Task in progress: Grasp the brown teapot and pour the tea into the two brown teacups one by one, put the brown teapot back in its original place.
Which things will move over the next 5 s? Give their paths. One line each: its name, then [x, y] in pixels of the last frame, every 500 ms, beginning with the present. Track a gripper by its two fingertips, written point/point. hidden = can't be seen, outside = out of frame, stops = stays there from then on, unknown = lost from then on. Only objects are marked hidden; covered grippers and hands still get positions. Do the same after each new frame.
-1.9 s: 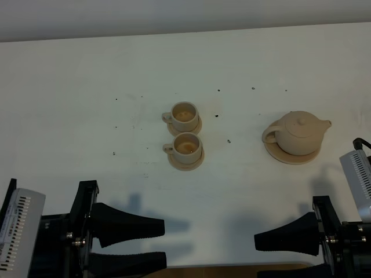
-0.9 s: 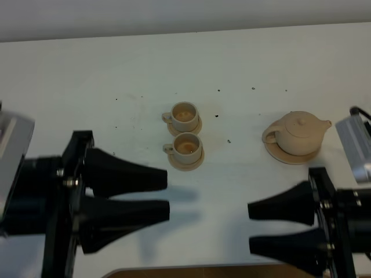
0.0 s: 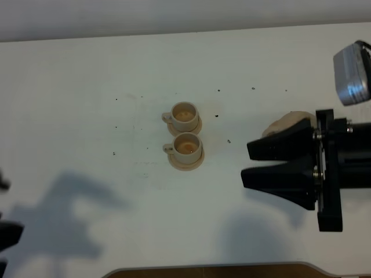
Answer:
left gripper: [23, 231]/[6, 266] [2, 248]/[23, 263] outside outside outside outside outside outside outside outside outside
right gripper: [248, 151]/[242, 178] [247, 147]/[241, 175] [247, 147]/[241, 175] [247, 147]/[241, 175] [260, 110]/[247, 132] [275, 100]/[259, 116] [276, 102]/[262, 115] [264, 115]/[251, 128] [265, 124]/[252, 136] [266, 125]/[253, 137] [271, 140]/[258, 152]

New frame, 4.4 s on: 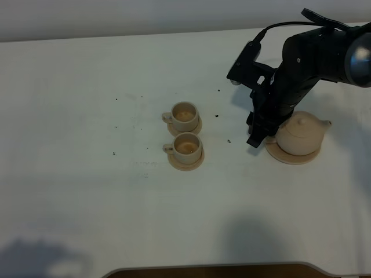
brown teapot: [299, 133] [295, 135] [291, 137] [287, 138] stops
right gripper: [265, 123]/[252, 136] [270, 138]/[257, 150] [275, 153]/[263, 164] [282, 166]/[270, 178] [296, 168]/[282, 183] [280, 167]/[265, 183] [303, 148]/[282, 160] [315, 146]/[294, 158] [317, 150]/[297, 162] [320, 150]/[301, 163] [317, 152]/[305, 161]

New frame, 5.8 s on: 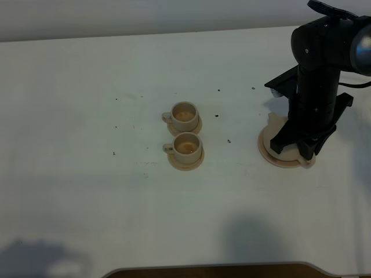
brown teapot: [288, 139] [286, 131] [257, 103] [234, 96] [227, 98] [222, 99] [217, 100] [214, 100] [213, 99] [210, 97] [207, 95]
right gripper: [316, 153]/[308, 159] [317, 144]/[309, 150] [286, 118]/[280, 124] [263, 108]/[258, 113] [256, 105]/[252, 111] [251, 102]/[248, 109] [247, 100]/[245, 106] [245, 94]/[245, 100] [243, 86]/[245, 93] [237, 80]/[240, 86] [233, 73]/[237, 79]

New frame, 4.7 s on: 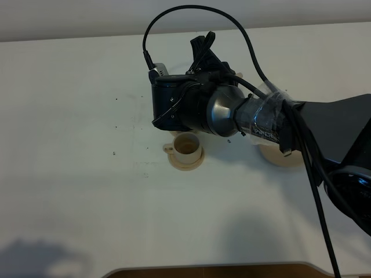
brown teapot: [208, 96] [207, 95] [206, 94] [204, 92] [204, 91] [203, 89] [201, 89] [200, 89] [200, 88] [199, 85] [202, 86]
right gripper: [234, 77]/[237, 83] [232, 70]/[236, 76] [230, 65]/[235, 72] [227, 61]/[232, 67] [225, 56]/[231, 63] [222, 52]/[229, 58] [219, 50]/[226, 56] [220, 54]/[226, 60] [223, 63]/[228, 70] [227, 74]/[228, 81] [232, 86]/[230, 93]

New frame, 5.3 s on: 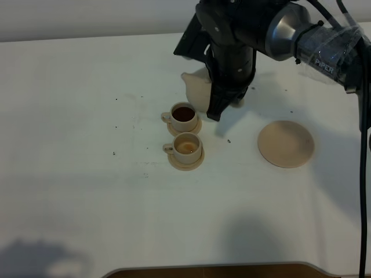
brown teapot: [209, 91] [218, 113] [222, 112] [226, 120] [224, 126] hidden hidden [217, 132] [214, 129] [212, 127] [207, 126]
right gripper: [239, 97]/[235, 104] [249, 117]/[245, 124] [254, 116]/[251, 123] [261, 123]/[258, 130] [259, 124]/[258, 131] [257, 120]/[259, 127] [253, 119]/[256, 126] [245, 109]/[250, 116] [241, 99]/[246, 106] [237, 95]/[242, 102] [225, 89]/[232, 95]

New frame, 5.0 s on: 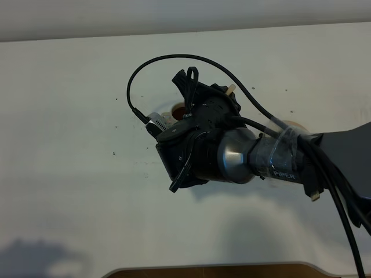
brown teapot: [207, 126] [204, 123] [203, 120] [202, 118] [199, 118] [197, 117] [195, 117] [194, 117] [193, 116] stops
right gripper: [225, 89]/[232, 95] [221, 83]/[228, 88] [218, 79]/[226, 84] [217, 75]/[225, 79] [211, 75]/[220, 78] [207, 74]/[216, 77] [204, 73]/[212, 76] [201, 72]/[209, 75] [198, 71]/[207, 73] [194, 69]/[203, 71] [193, 70]/[202, 72]

